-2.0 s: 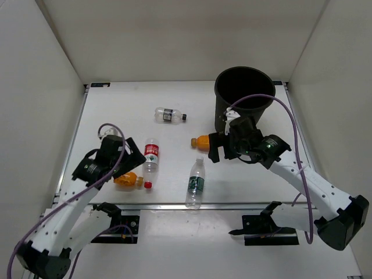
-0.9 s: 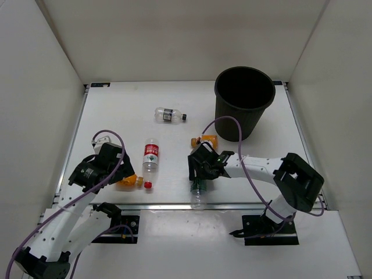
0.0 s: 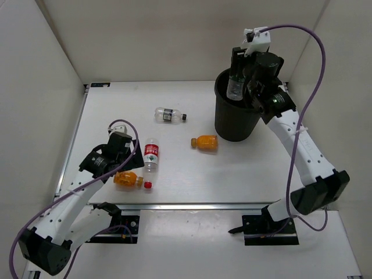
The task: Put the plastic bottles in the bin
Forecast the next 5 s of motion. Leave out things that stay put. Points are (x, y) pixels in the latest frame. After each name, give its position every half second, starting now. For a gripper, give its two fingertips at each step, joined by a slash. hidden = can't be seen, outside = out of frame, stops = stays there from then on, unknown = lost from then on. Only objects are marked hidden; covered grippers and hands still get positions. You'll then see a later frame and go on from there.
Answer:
clear bottle with green label: (237, 77) (235, 97) (234, 106) (234, 109) hidden hidden (234, 103) (234, 103) (234, 103) hidden (234, 103)
clear bottle with red label: (151, 162) (151, 162) (150, 163) (161, 139) (225, 61) (246, 100) hidden hidden hidden hidden hidden
orange juice bottle: (205, 142) (205, 142) (205, 142) (205, 142) (205, 142) (205, 142) (205, 142) (205, 142) (201, 144) (209, 105) (243, 98)
robot's left gripper: (121, 166)/(142, 161) (131, 160)/(151, 157) (137, 160)/(157, 160) (153, 140)/(165, 140) (231, 41)/(246, 43) (235, 69)/(256, 71) (136, 129)/(156, 122) (119, 156)/(138, 147) (116, 156)/(135, 146) (115, 156)/(134, 146) (111, 162)/(130, 151)
robot's right gripper: (234, 57)/(247, 55) (229, 70)/(253, 65) (215, 138)/(236, 132) (239, 161)/(258, 162) (233, 167)/(252, 167) (228, 168)/(247, 165) (202, 159)/(214, 144) (196, 145)/(203, 128) (203, 156)/(206, 146) (188, 125)/(194, 113) (234, 82)/(256, 74)

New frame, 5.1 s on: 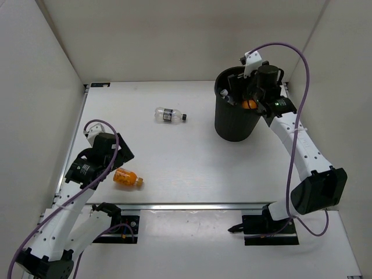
orange juice bottle: (127, 178) (127, 178) (127, 179) (138, 153) (205, 81) (244, 102) stops
robot's left gripper: (110, 163)/(129, 152) (115, 186)/(131, 171) (121, 185)/(134, 170) (132, 157)/(145, 147) (205, 71)/(222, 66) (232, 72)/(252, 70) (175, 80)/(196, 76) (102, 162)/(118, 147) (104, 170)/(121, 156) stops
robot's right gripper: (232, 86)/(254, 78) (222, 92)/(246, 82) (222, 117)/(243, 109) (217, 171)/(234, 161) (238, 162)/(257, 161) (235, 163)/(254, 161) (208, 173)/(223, 159) (177, 134)/(185, 117) (170, 111)/(177, 99) (161, 121)/(169, 108) (166, 119)/(170, 113)

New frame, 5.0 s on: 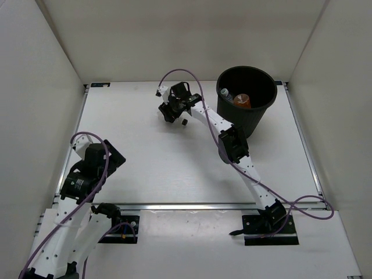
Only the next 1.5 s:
small clear bottle with black label: (171, 116) (185, 72) (239, 78) (234, 92)
robot's left gripper: (104, 170)/(121, 155) (107, 166)/(124, 153) (112, 166)/(130, 154) (112, 163)/(131, 152)
robot's right gripper: (166, 119)/(170, 113) (183, 55)/(191, 46) (230, 81)/(239, 77) (221, 82)/(243, 75)

